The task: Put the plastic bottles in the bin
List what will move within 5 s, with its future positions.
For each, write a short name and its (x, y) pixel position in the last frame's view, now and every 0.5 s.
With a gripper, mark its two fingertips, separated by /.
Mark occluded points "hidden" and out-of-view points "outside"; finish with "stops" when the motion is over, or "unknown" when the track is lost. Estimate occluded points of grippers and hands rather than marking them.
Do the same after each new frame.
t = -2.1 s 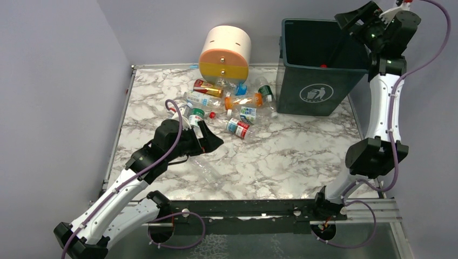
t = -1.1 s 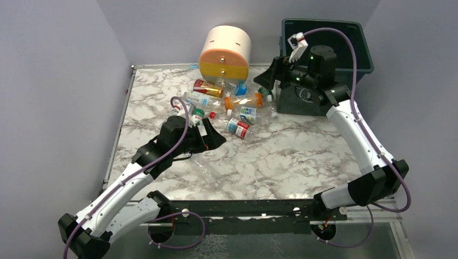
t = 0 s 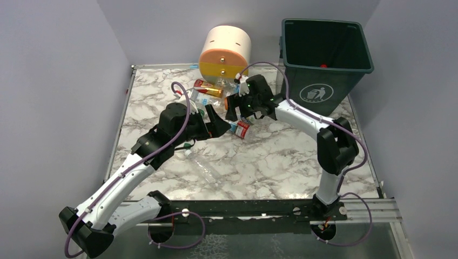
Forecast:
red-label bottle with red cap: (234, 126) (234, 126) (233, 127) (233, 125) (235, 107) (230, 81) (238, 65) (273, 41) (307, 22) (315, 18) (323, 28)
robot's left gripper: (213, 128)/(230, 126) (212, 130)/(229, 128) (211, 131)/(229, 129) (211, 131)/(229, 129) (211, 131)/(229, 129) (210, 132)/(228, 130) (210, 133)/(227, 131) stops
robot's right gripper: (226, 118)/(239, 111) (225, 124)/(238, 117) (225, 131)/(238, 124) (227, 129)/(237, 123) (226, 110)/(237, 104) (223, 84)/(235, 77) (231, 68)/(245, 62) (265, 36)/(279, 36) (306, 11)/(316, 16) (316, 9)/(324, 15) (324, 10)/(334, 20)

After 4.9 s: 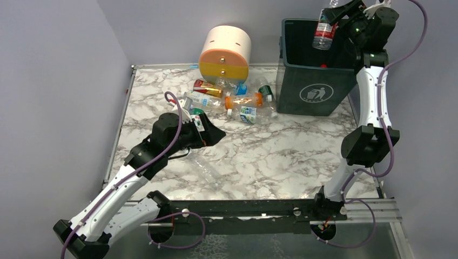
red-label bottle with red cap: (328, 21) (302, 60) hidden hidden hidden hidden hidden hidden hidden hidden hidden
clear unlabelled bottle with white cap: (205, 169) (205, 169) (205, 169) (205, 169) (205, 169) (203, 169) (202, 170) (203, 162) (210, 143) (221, 126) (232, 114)
robot's left gripper: (208, 136)/(225, 134) (203, 141)/(222, 138) (198, 151)/(216, 143) (193, 168)/(212, 157) (192, 173)/(211, 162) (191, 177)/(209, 165) (193, 175)/(208, 164) (196, 166)/(208, 157) (205, 140)/(217, 133) (218, 122)/(229, 118) (230, 111)/(240, 108)
robot's right gripper: (325, 10)/(334, 20) (320, 12)/(331, 23) (286, 30)/(302, 32) (269, 70)/(285, 67) (254, 106)/(268, 102) (253, 113)/(267, 109) (253, 119)/(267, 115) (253, 123)/(267, 119) (249, 127)/(261, 123) (247, 137)/(252, 132) (247, 142)/(249, 137)

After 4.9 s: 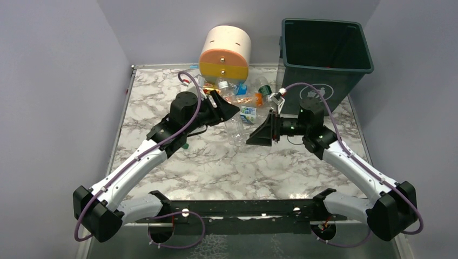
clear unlabelled bottle with white cap: (231, 115) (236, 111) (241, 112) (243, 112) (244, 112) (244, 112) (245, 110) (249, 97) (257, 70) (266, 37) (313, 18)
robot's left gripper: (228, 112)/(239, 109) (236, 107)/(245, 105) (241, 109)/(249, 107) (243, 110)/(251, 108) (243, 110)/(252, 108) (242, 112)/(253, 109) (238, 112)/(250, 110) (235, 111)/(247, 109) (235, 112)/(247, 110) (233, 113)/(245, 112) (232, 115)/(244, 114)
robot's right gripper: (247, 141)/(249, 136) (246, 138)/(247, 134) (245, 135)/(245, 132) (244, 136)/(244, 133) (244, 136)/(244, 134) (244, 136)/(244, 134) (244, 136)/(245, 135) (244, 121)/(249, 118) (248, 95)/(256, 91) (251, 59)/(261, 56) (308, 29)/(318, 31)

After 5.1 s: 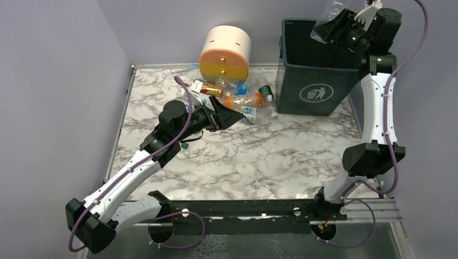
clear unlabelled bottle with white cap: (331, 14) (338, 18) (325, 49) (324, 63) stops
green-label bottle with green cap: (193, 126) (193, 126) (193, 126) (193, 126) (193, 126) (194, 126) (196, 124) (197, 122) (200, 117) (210, 103) (222, 100)
robot's left gripper: (231, 116)/(243, 115) (230, 119)/(243, 118) (225, 120)/(239, 117) (200, 120)/(218, 112) (191, 118)/(211, 113) (185, 124)/(205, 123) (185, 131)/(205, 132) (188, 131)/(202, 132) (190, 124)/(203, 124) (203, 113)/(217, 112) (216, 109)/(228, 110)
robot's right gripper: (315, 28)/(325, 32) (324, 28)/(333, 34) (320, 29)/(333, 36) (313, 42)/(325, 48) (277, 87)/(286, 88) (277, 104)/(286, 103) (277, 107)/(286, 107) (277, 108)/(286, 107) (276, 109)/(286, 109) (275, 110)/(282, 110) (273, 102)/(278, 105)

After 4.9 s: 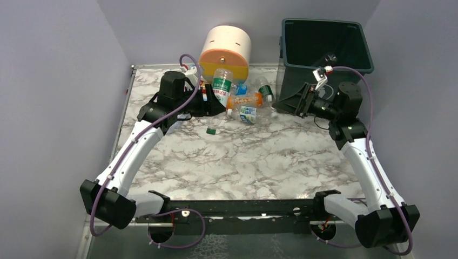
green-label bottle with green cap: (219, 99) (237, 105) (246, 109) (251, 112) (252, 112) (253, 112) (252, 112) (251, 107) (251, 85) (270, 60) (300, 47)
robot's left gripper: (213, 109)/(225, 109) (231, 115)/(242, 116) (242, 120)/(253, 122) (244, 122)/(256, 124) (245, 122)/(256, 124) (244, 121)/(257, 124) (242, 120)/(258, 123) (238, 109)/(254, 113) (226, 110)/(243, 115) (224, 111)/(241, 116) (223, 113)/(241, 118)
robot's right gripper: (274, 104)/(279, 106) (263, 96)/(268, 99) (256, 84)/(262, 88) (251, 83)/(257, 86) (251, 82)/(256, 85) (252, 82)/(255, 84) (252, 82)/(255, 84) (251, 81)/(255, 83) (252, 51)/(256, 53) (285, 23)/(288, 27) (321, 22)/(321, 29)

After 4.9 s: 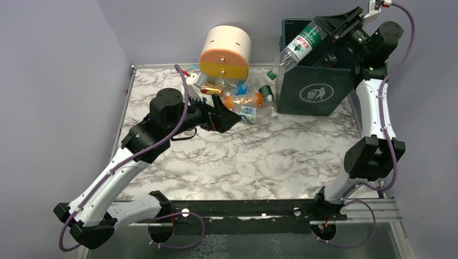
green-label bottle with green cap: (298, 49) (312, 40) (318, 36) hidden hidden hidden hidden hidden hidden hidden hidden
robot's left gripper: (224, 112)/(241, 117) (222, 113)/(240, 118) (221, 113)/(239, 119) (219, 115)/(238, 120) (221, 109)/(241, 112) (211, 109)/(230, 105) (182, 103)/(201, 95) (169, 98)/(188, 95) (173, 107)/(192, 107) (173, 120)/(192, 119) (175, 124)/(190, 123)
robot's right gripper: (316, 19)/(317, 26) (340, 16)/(337, 24) (353, 12)/(353, 22) (357, 9)/(361, 23) (348, 12)/(353, 25) (321, 47)/(331, 50) (302, 74)/(311, 78) (298, 85)/(306, 87) (295, 92)/(304, 94) (294, 95)/(302, 97) (293, 97)/(301, 98)

